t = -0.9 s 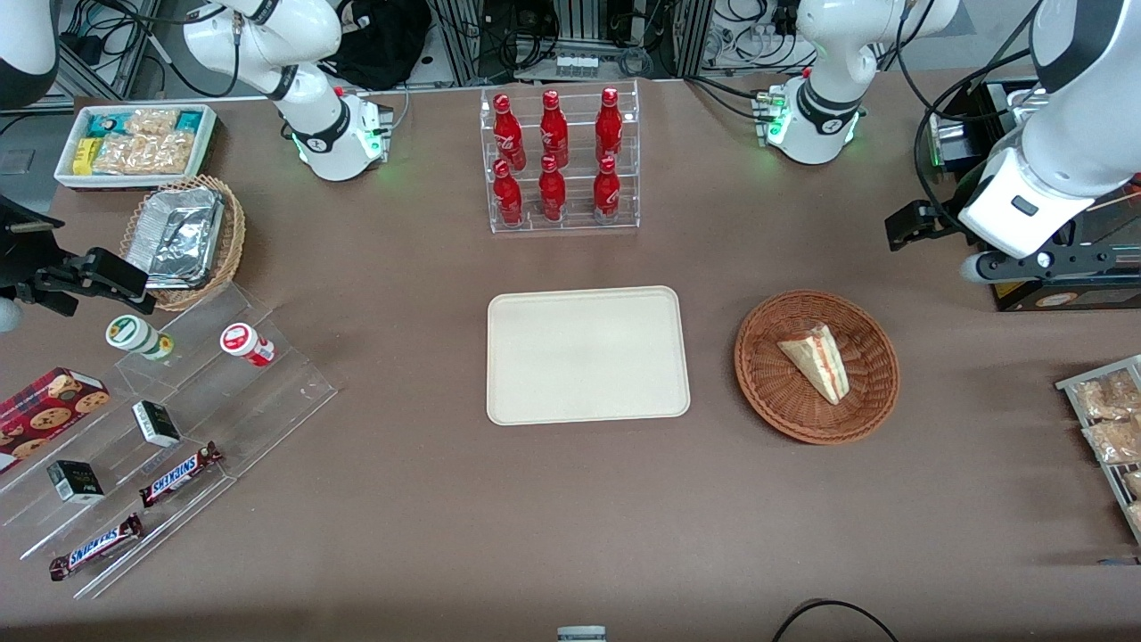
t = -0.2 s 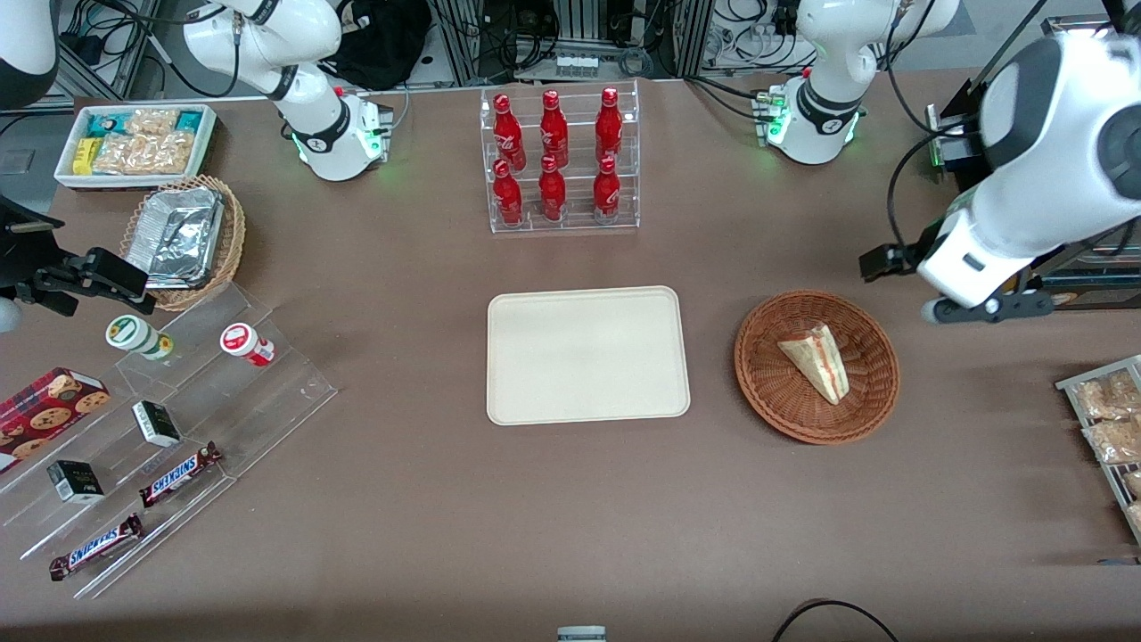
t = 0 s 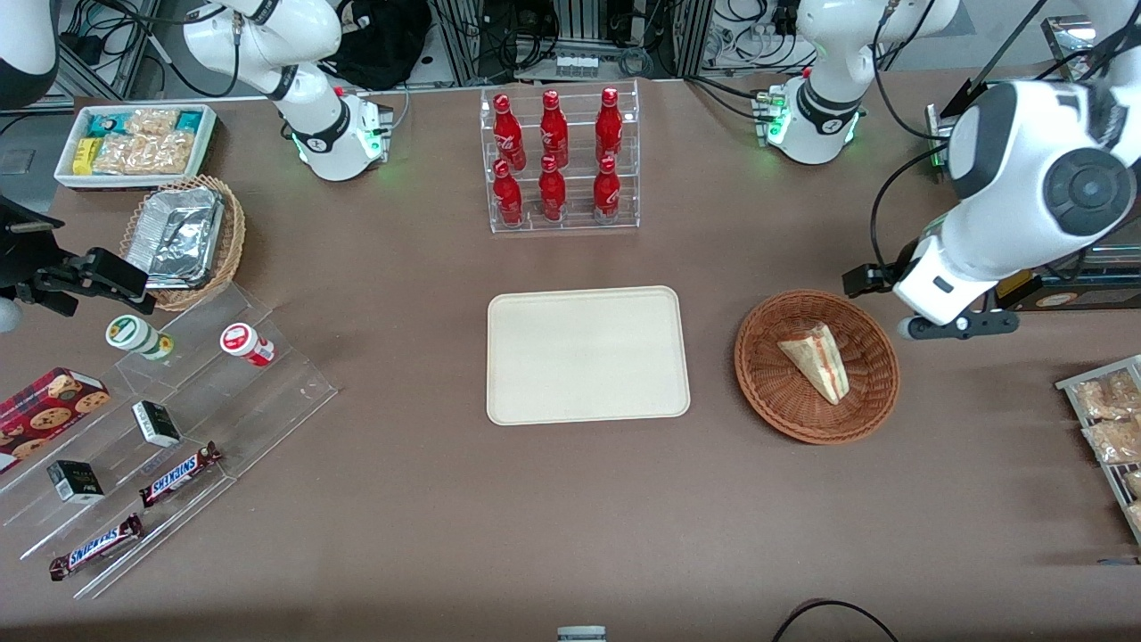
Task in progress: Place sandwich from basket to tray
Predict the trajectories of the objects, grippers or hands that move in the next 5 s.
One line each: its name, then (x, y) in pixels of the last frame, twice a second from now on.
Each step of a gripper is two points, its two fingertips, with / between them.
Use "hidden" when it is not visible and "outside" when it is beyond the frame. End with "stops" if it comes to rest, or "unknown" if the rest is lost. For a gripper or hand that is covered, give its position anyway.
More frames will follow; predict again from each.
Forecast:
wrapped triangular sandwich: (816, 362) (816, 362) (816, 362) (818, 365) (818, 366) (822, 364) (754, 364) (682, 364) (611, 364) (598, 366) (593, 365)
gripper: (852, 293)/(913, 288) (824, 322)/(876, 315) (804, 340)/(847, 319) (798, 352)/(836, 326) (799, 351)/(825, 332) (815, 343)/(821, 339) (770, 333)/(778, 331) (673, 332)/(680, 331) (600, 326)/(607, 325) (585, 329)/(592, 328) (570, 340)/(599, 335)

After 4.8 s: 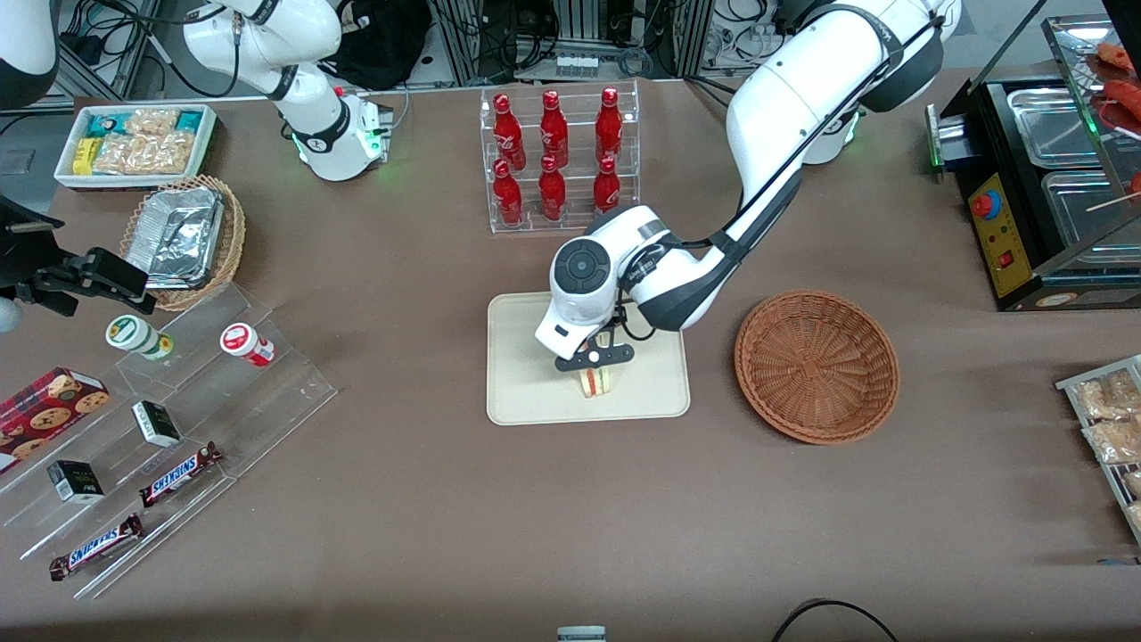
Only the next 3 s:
gripper: (582, 335)/(594, 333) (575, 334)/(623, 324) (658, 347)/(710, 324) (740, 348)/(796, 328) (805, 315)/(865, 302) (867, 271)/(932, 264) (918, 236)/(989, 229)

